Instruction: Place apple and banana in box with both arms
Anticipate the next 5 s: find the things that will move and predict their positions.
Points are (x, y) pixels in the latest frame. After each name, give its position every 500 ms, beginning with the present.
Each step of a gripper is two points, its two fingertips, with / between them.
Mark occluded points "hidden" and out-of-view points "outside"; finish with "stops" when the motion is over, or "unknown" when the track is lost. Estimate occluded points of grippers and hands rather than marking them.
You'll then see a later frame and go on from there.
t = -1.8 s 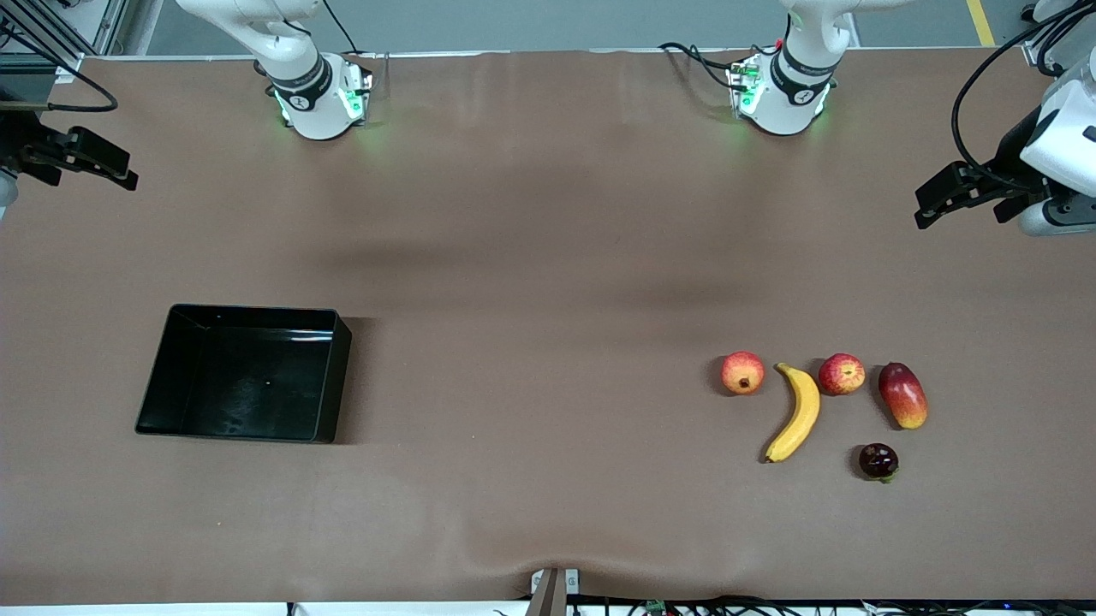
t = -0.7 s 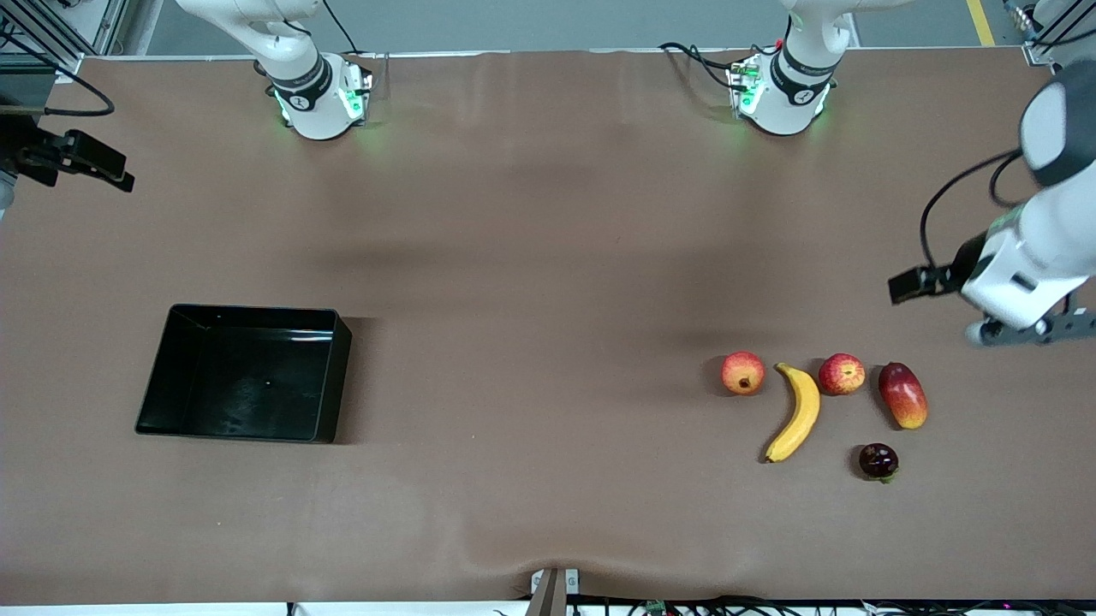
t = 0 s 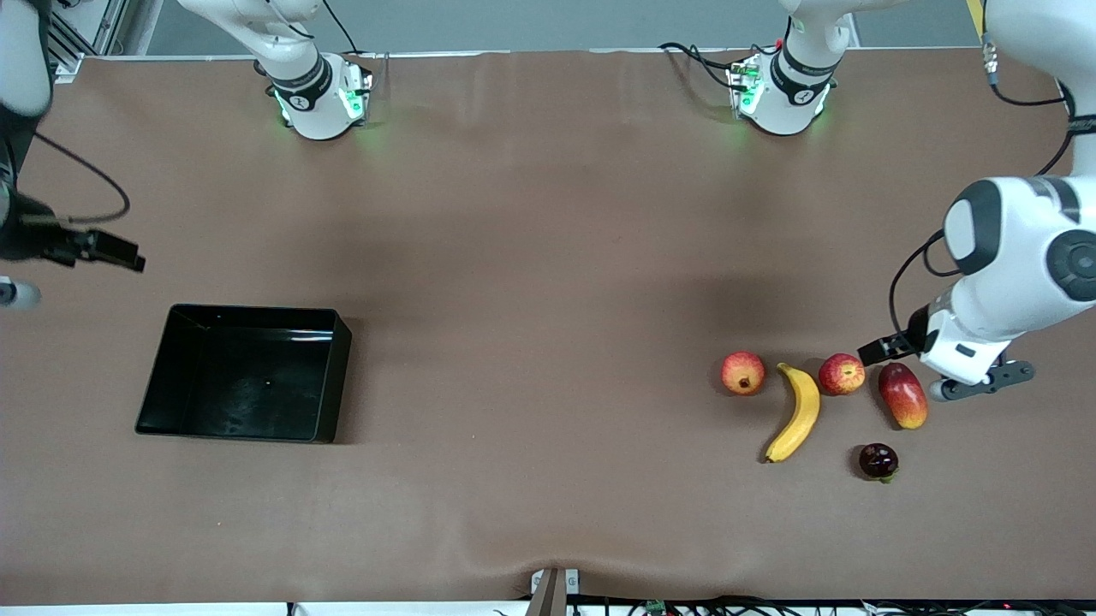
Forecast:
black box: (245, 373) (245, 373) (245, 373) (245, 373) (245, 373) (243, 373) (243, 373) (243, 373) (245, 373) (278, 371) (344, 368)
red apple: (841, 373) (841, 373) (841, 373) (841, 373) (841, 373) (844, 376) (850, 367) (849, 360) (837, 356) (825, 352) (818, 347)
robot's left gripper: (864, 361)/(913, 347) (842, 376)/(884, 357) (836, 381)/(875, 362) (827, 384)/(866, 365) (827, 383)/(855, 369) (830, 385)/(860, 372) (836, 375)/(869, 362) (832, 368)/(867, 356) (824, 364)/(860, 352) (803, 361)/(839, 347) (802, 356)/(838, 343)
robot's right gripper: (78, 264)/(140, 268) (116, 331)/(169, 335) (148, 383)/(197, 386) (152, 383)/(198, 388) (149, 383)/(197, 386) (137, 381)/(186, 382) (129, 370)/(176, 373) (145, 367)/(190, 368) (169, 367)/(187, 367) (174, 372)/(175, 372) (159, 381)/(161, 381)

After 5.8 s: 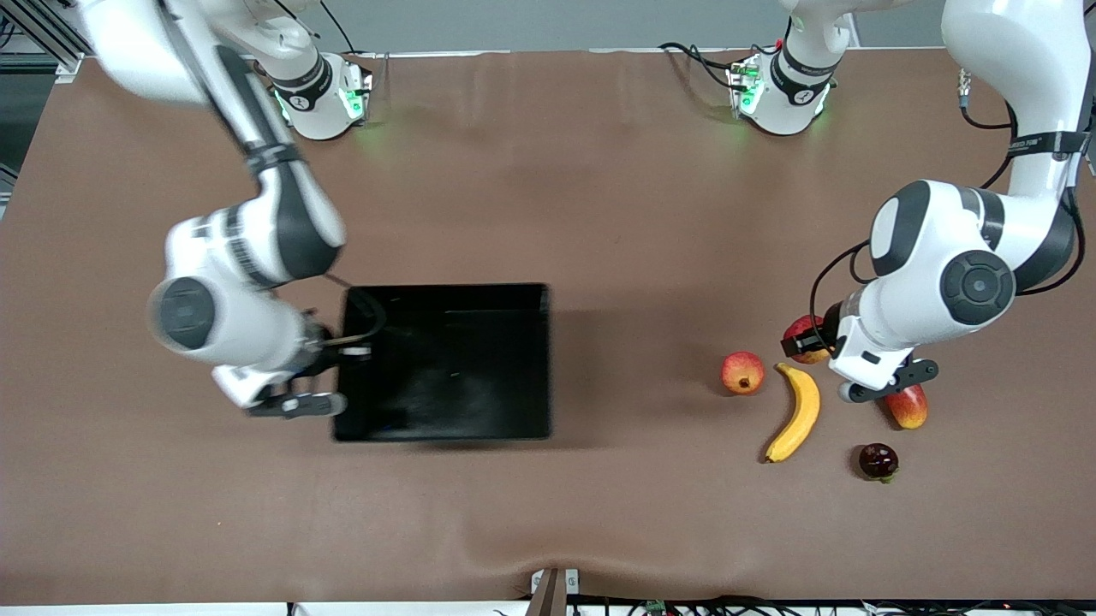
black box: (444, 363) (534, 322) (623, 282) (629, 281) stops
red apple: (807, 339) (788, 333) (770, 327) (738, 315) (706, 305) hidden hidden hidden hidden hidden hidden
robot's left gripper: (790, 347)/(826, 335) (772, 339)/(808, 328) (751, 334)/(787, 322) (721, 327)/(757, 313) (689, 310)/(723, 295) (680, 286)/(714, 273) (667, 273)/(699, 263) (666, 267)/(698, 259) (658, 272)/(689, 266) stops
robot's right gripper: (350, 363)/(352, 363) (477, 308)/(479, 308) (539, 269)/(540, 269) (557, 260)/(558, 260) (555, 262)/(557, 263) (546, 261)/(570, 263) (530, 272)/(576, 275) (451, 316)/(501, 315) (339, 356)/(391, 353) (299, 352)/(351, 352) (241, 343)/(294, 343)

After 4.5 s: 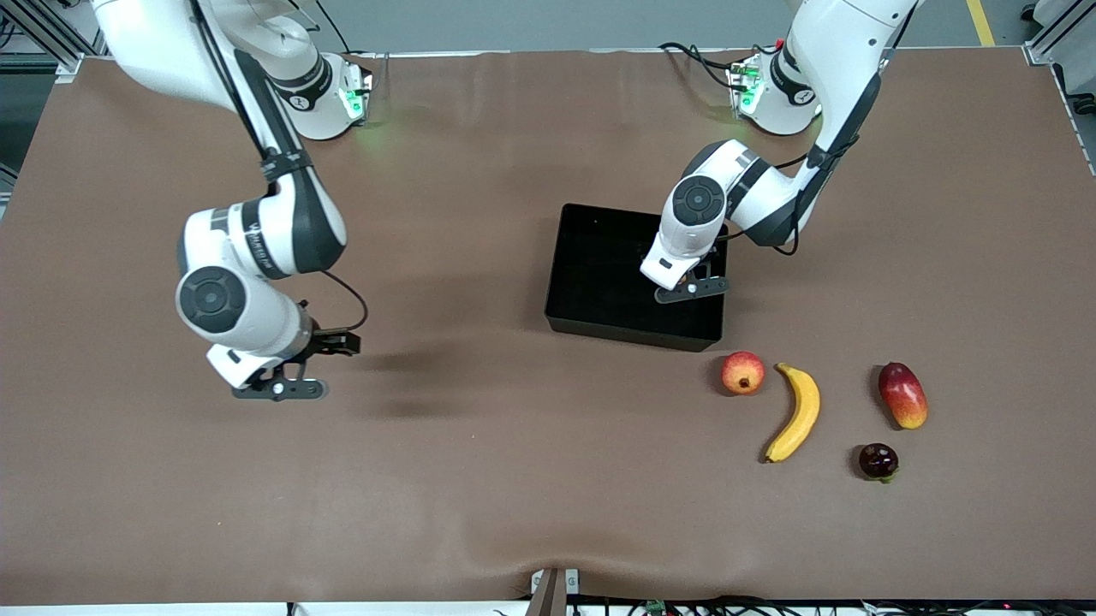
yellow banana: (796, 412) (796, 412) (796, 412) (796, 412) (796, 412) (796, 412) (805, 412) (831, 409) (809, 364) (727, 324) (665, 292)
robot's left gripper: (656, 273)/(689, 267) (652, 275)/(695, 267) (680, 284)/(730, 271) (762, 328)/(815, 320) (794, 378)/(845, 385) (779, 404)/(826, 417) (794, 411)/(823, 422) (832, 411)/(850, 420) (817, 362)/(837, 372) (724, 316)/(745, 321) (664, 285)/(684, 287)
robot's right gripper: (296, 351)/(348, 351) (239, 341)/(292, 342) (236, 334)/(289, 334) (212, 327)/(266, 330) (181, 342)/(236, 348) (144, 349)/(198, 356) (132, 338)/(188, 344) (67, 287)/(131, 294) (61, 226)/(129, 230) (62, 209)/(131, 215) (61, 208)/(130, 215)

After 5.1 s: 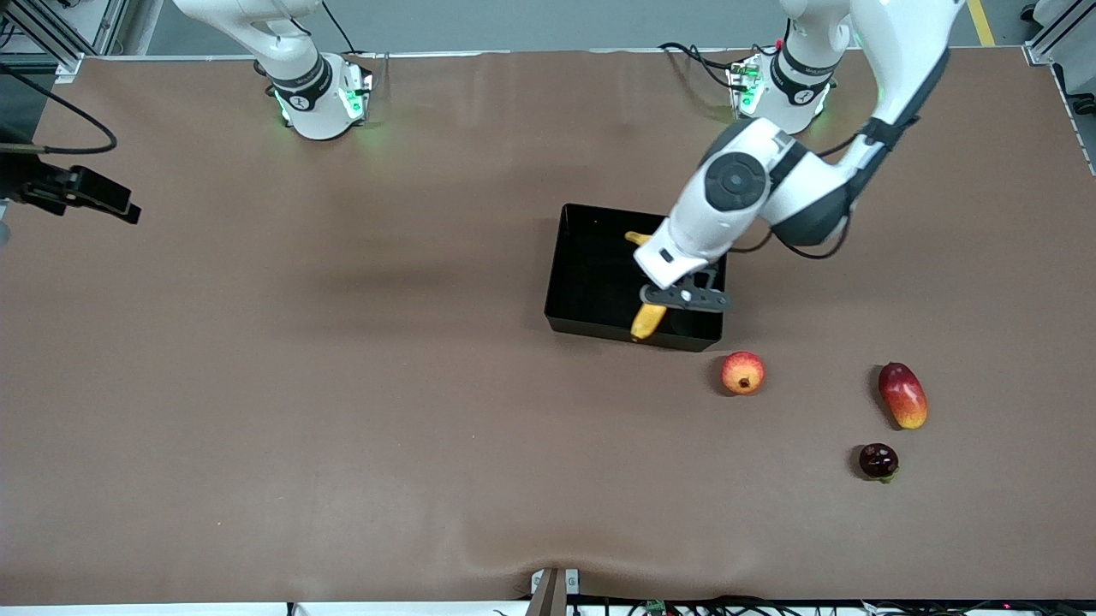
yellow banana: (652, 286) (630, 283) (611, 281) (606, 282) stops
robot's left gripper: (652, 278)/(671, 281) (617, 261)/(636, 262) (608, 270)/(625, 271) (603, 275)/(620, 275) (588, 285)/(628, 284) (606, 309)/(654, 304) (681, 329)/(737, 323) (775, 333)/(836, 325) (806, 326)/(871, 316) (843, 318)/(913, 313) (882, 286)/(957, 281)
robot's right gripper: (68, 209)/(136, 216) (77, 211)/(143, 219) (72, 213)/(138, 221) (69, 214)/(135, 223) (60, 218)/(127, 228) (42, 223)/(108, 235) (32, 224)/(98, 237) (28, 224)/(94, 237) (29, 227)/(99, 233) (38, 208)/(107, 214) (49, 193)/(115, 196)

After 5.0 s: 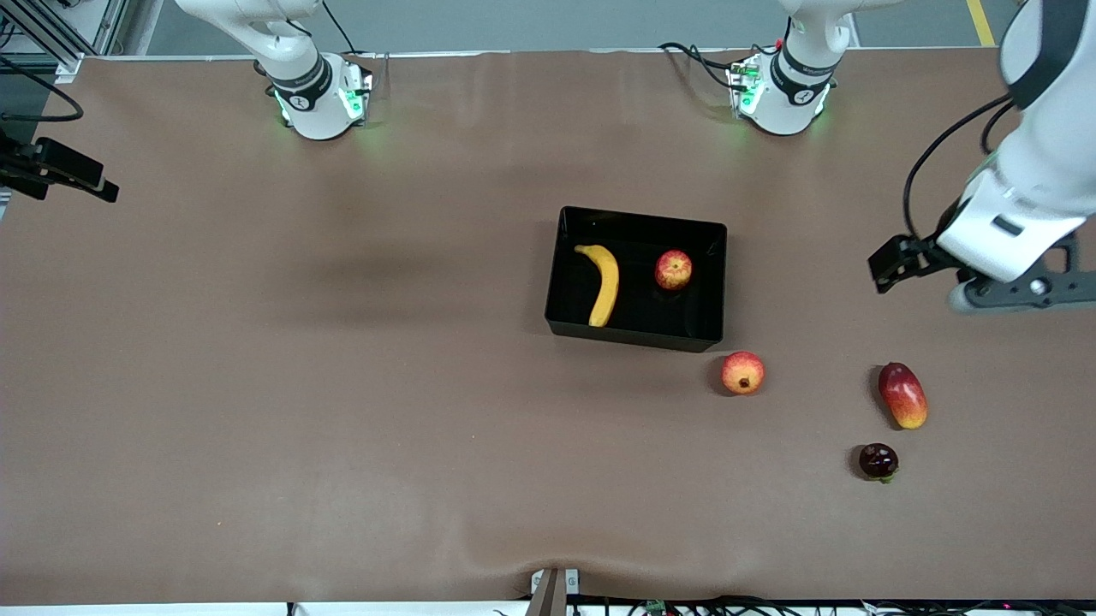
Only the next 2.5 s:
robot's left gripper: (879, 288)/(953, 283) (914, 244)/(989, 240) (919, 212)/(995, 207) (917, 209)/(991, 204) (914, 208)/(988, 204) (908, 209)/(981, 205)

